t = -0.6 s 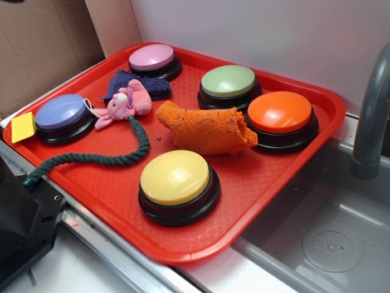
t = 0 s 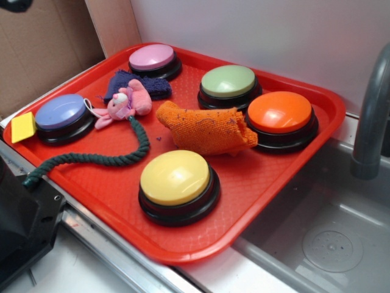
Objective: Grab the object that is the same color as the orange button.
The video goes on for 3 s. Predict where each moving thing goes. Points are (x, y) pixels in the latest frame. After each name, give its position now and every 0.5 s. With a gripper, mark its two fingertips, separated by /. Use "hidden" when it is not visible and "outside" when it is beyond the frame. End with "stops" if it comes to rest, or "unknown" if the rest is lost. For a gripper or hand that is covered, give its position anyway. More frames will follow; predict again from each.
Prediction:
orange knitted cloth: (206, 129) (206, 129) (206, 130) (206, 132) (198, 128) (176, 113) (110, 68)
robot's right gripper: outside/(32, 8) (112, 27)/(131, 52) (186, 78)/(202, 107) (218, 128)/(229, 158) (215, 130)/(225, 150) (199, 117)/(204, 126) (130, 67)/(137, 73)

